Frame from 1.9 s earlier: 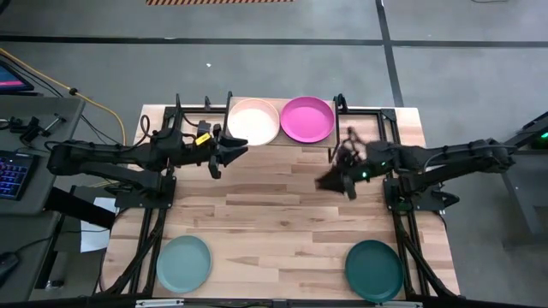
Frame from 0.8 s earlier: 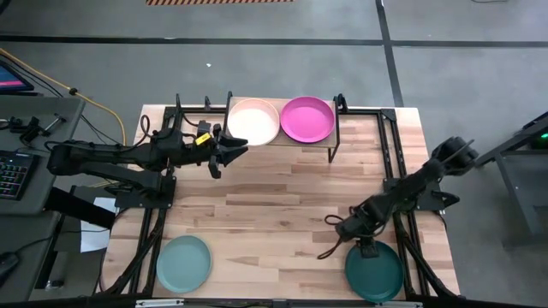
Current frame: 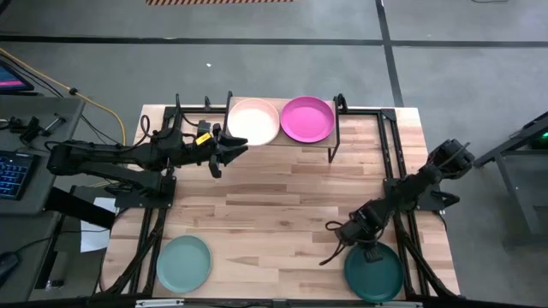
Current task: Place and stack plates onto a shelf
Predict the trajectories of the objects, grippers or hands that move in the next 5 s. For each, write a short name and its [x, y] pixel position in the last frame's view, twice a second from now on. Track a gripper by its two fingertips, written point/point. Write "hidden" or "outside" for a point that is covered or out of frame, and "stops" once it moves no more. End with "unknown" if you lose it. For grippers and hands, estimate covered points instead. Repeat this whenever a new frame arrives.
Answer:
dark teal plate: [373, 271] [326, 219] [292, 164] [305, 114] [307, 116] stops
robot's right gripper: [364, 248]/[364, 247] [331, 234]/[331, 234] [305, 149]/[305, 149] [328, 107]/[328, 107] [330, 110]/[330, 110] [328, 108]/[331, 108] [332, 97]/[339, 94] [331, 136]/[334, 131] [328, 147]/[326, 140] [322, 154]/[320, 146] [322, 154]/[320, 146]

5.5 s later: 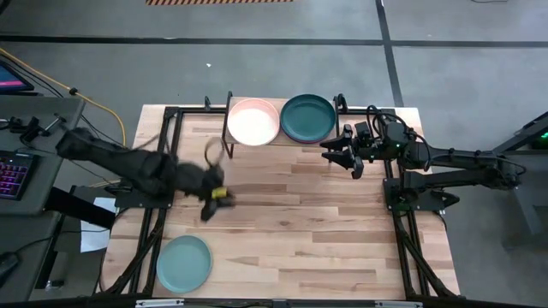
light blue plate: [184, 264] [184, 264] [184, 264] [184, 264] [184, 264] [202, 247] [224, 226] [247, 205] [253, 118] [251, 108] [252, 114]
robot's left gripper: [236, 199]/[236, 205] [208, 243]/[206, 251] [206, 242]/[204, 249] [206, 242]/[204, 249] [207, 242]/[205, 249] [207, 241]/[205, 249] [207, 245]/[207, 245] [232, 184]/[232, 184] [227, 90]/[227, 90] [230, 97]/[230, 97] [231, 101]/[231, 101]

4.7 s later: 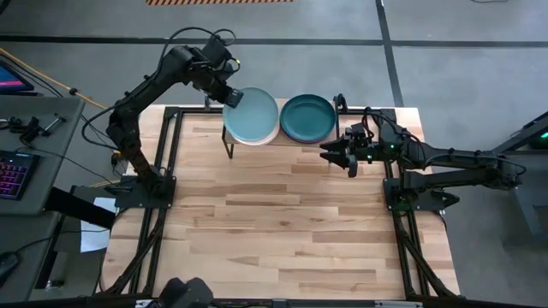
robot's left gripper: [229, 101]/[229, 101] [232, 101]/[232, 101] [231, 100]/[231, 100] [234, 105]/[234, 105] [234, 105]/[234, 105] [234, 104]/[234, 104] [233, 107]/[233, 107] [232, 107]/[232, 107] [235, 110]/[235, 110] stops

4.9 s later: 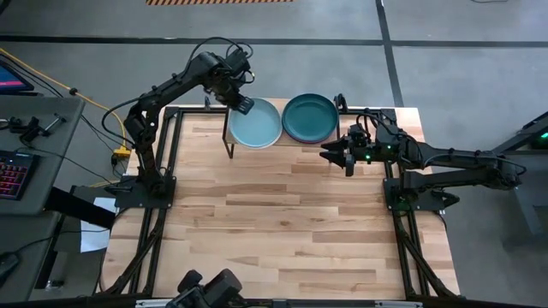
robot's left gripper: [233, 106]/[238, 109] [234, 93]/[240, 96] [247, 107]/[247, 107] [245, 110]/[245, 110] [248, 114]/[248, 114] [253, 117]/[253, 117] [244, 104]/[244, 104] [235, 106]/[235, 106] [238, 119]/[238, 119] [250, 125]/[250, 125] [220, 121]/[220, 121]

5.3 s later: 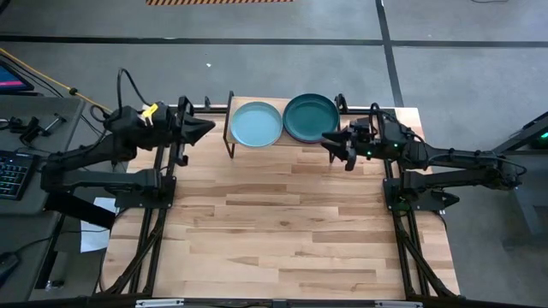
robot's left gripper: [214, 122]/[214, 122] [223, 136]/[223, 136] [225, 135]/[225, 135] [229, 137]/[229, 137] [229, 138]/[229, 138] [229, 140]/[229, 140] [230, 141]/[230, 141] [233, 151]/[233, 151] [213, 163]/[213, 163] [205, 174]/[205, 174] [215, 183]/[215, 183]
robot's right gripper: [320, 144]/[322, 137] [330, 135]/[330, 130] [334, 151]/[334, 151] [354, 153]/[354, 153] [341, 169]/[341, 169] [345, 173]/[345, 173] [343, 181]/[343, 181] stops

